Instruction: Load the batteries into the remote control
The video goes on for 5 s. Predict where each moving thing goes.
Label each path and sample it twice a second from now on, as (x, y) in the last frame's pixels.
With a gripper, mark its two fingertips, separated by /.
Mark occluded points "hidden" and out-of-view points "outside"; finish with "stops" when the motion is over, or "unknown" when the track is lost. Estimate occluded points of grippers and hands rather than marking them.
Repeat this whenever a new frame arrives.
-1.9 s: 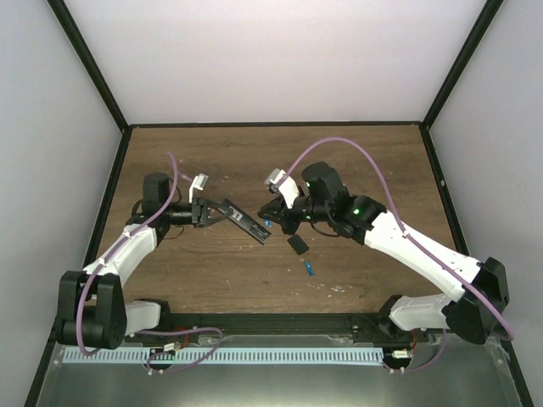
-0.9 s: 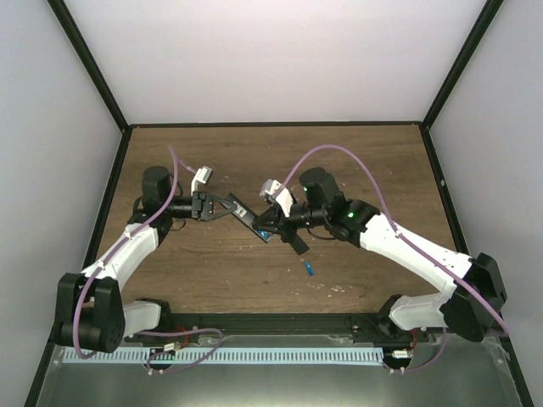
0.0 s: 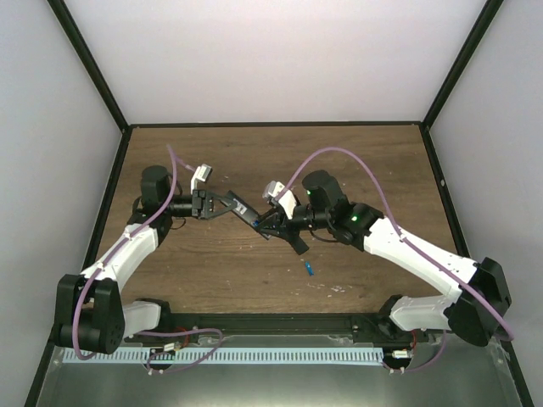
robot's right gripper: (257, 226)/(259, 220) (257, 224)/(267, 204) (251, 218)/(266, 205) (252, 216)/(264, 212) (251, 222)/(259, 220) (252, 225)/(258, 224) (253, 225)/(256, 225) (252, 226)/(255, 226) (252, 227)/(255, 227) (252, 230)/(254, 229) (253, 232)/(254, 231)

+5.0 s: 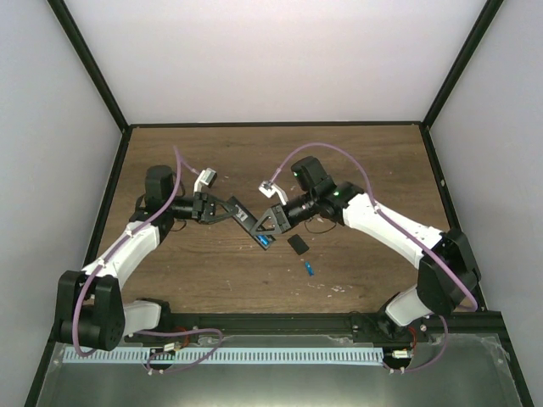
black remote control: (250, 223) (250, 221) (249, 216) (242, 213) (242, 211) (242, 209) (242, 208) (242, 210) (247, 219) (256, 230) (256, 231)
blue battery: (261, 238) (261, 237) (260, 229) (253, 224) (253, 221) (253, 220) (253, 219) (253, 221) (257, 230) (265, 243) (266, 244)
blue battery: (309, 268) (309, 268) (309, 268) (309, 268) hidden hidden hidden hidden hidden (270, 235) (269, 238)
robot's left gripper: (238, 212)/(238, 211) (238, 210)/(238, 210) (237, 206)/(237, 206) (229, 205)/(230, 204) (229, 201)/(230, 201) (229, 201)/(230, 200) (229, 200)/(230, 199) (230, 201)/(230, 200) (236, 210)/(236, 209) (244, 220)/(245, 219) (246, 220)/(246, 219)
robot's right gripper: (253, 232)/(254, 232) (251, 235)/(254, 234) (263, 221)/(275, 213) (300, 252)/(315, 249) (306, 265)/(314, 263) (307, 272)/(313, 270) (308, 272)/(311, 271) (307, 266)/(308, 265) (279, 236)/(280, 236) (275, 240)/(276, 240) (274, 244)/(275, 243)

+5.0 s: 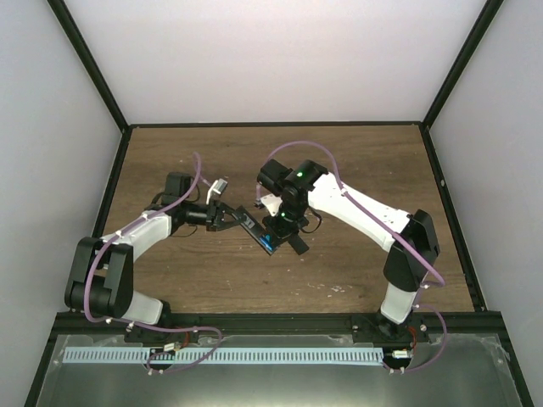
black remote control: (256, 231) (256, 231) (257, 230) (257, 230) (258, 231) (259, 226) (260, 221) (259, 220) stops
blue battery: (266, 244) (266, 243) (266, 243) (267, 243) (267, 245) (268, 238) (269, 234) (269, 233) stops
blue battery: (269, 238) (268, 240) (268, 239) (269, 240) (271, 242) (271, 236) (271, 232) (271, 231) (271, 230) stops
robot's left gripper: (246, 220)/(246, 219) (246, 220)/(246, 219) (246, 220)/(246, 219) (246, 220)/(246, 219) (246, 221)/(246, 220) (247, 215)/(247, 214) (247, 210)/(247, 209) (247, 209)/(247, 208) stops
robot's right gripper: (274, 244)/(275, 244) (274, 246)/(275, 245) (273, 243)/(274, 242) (272, 241)/(277, 238) (267, 232)/(277, 226) (278, 213)/(295, 211) (270, 221)/(283, 223) (269, 228)/(277, 230) (270, 231)/(276, 232) (273, 234)/(278, 235) (276, 228)/(281, 229)

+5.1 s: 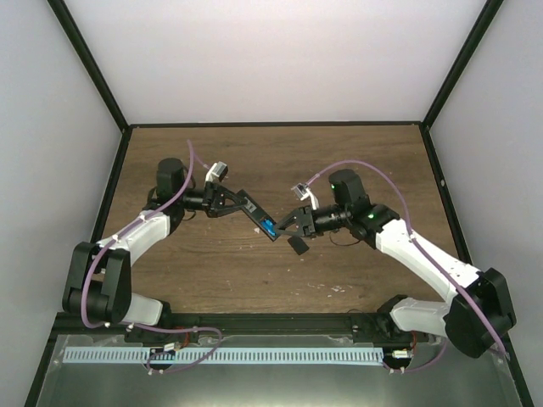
robot's right gripper: (275, 228)/(280, 230) (276, 229)/(279, 230) (276, 230)/(278, 231) (275, 231)/(277, 232) (274, 229)/(278, 231) (275, 230)/(277, 231) (270, 227)/(273, 228) stops

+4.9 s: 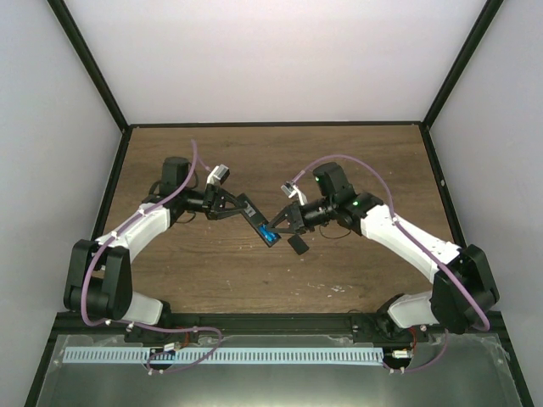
robot's right gripper: (268, 229)/(269, 229) (266, 228)/(267, 228) (262, 225)/(263, 226) (261, 224)/(264, 225) (265, 233)/(269, 233) (266, 234)/(270, 234) (269, 234)/(272, 235) (268, 235)/(270, 235) (267, 235)/(269, 236) (275, 224)/(286, 224) (301, 221)/(329, 223)

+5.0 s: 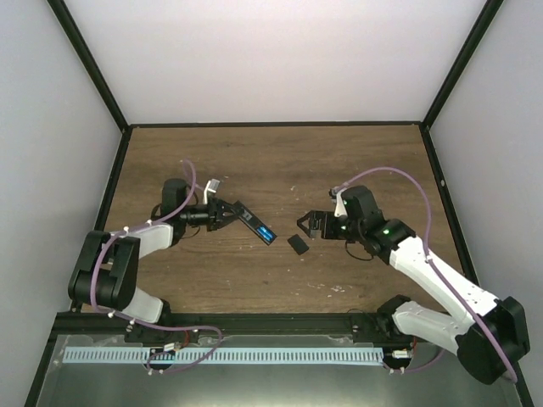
black remote control: (254, 223) (252, 226) (248, 232) (248, 234) stops
blue battery: (264, 235) (263, 236) (260, 241) (259, 243) (257, 244) stops
blue battery: (266, 232) (264, 234) (262, 239) (261, 242) (259, 242) stops
black battery cover: (298, 244) (298, 244) (298, 244) (298, 244) (298, 244) (297, 244) (296, 244) (294, 243) (278, 232) (264, 231) (261, 235)
robot's left gripper: (243, 213)/(244, 212) (240, 217)/(240, 215) (237, 225)/(238, 223) stops
robot's right gripper: (301, 221)/(329, 223) (299, 235)/(326, 228) (292, 244)/(315, 233) (292, 253)/(308, 244) (292, 250)/(304, 243) (296, 250)/(306, 243) (296, 251)/(305, 244) (296, 250)/(304, 244) (278, 237)/(285, 232) (265, 237)/(271, 232) (262, 242)/(268, 237)

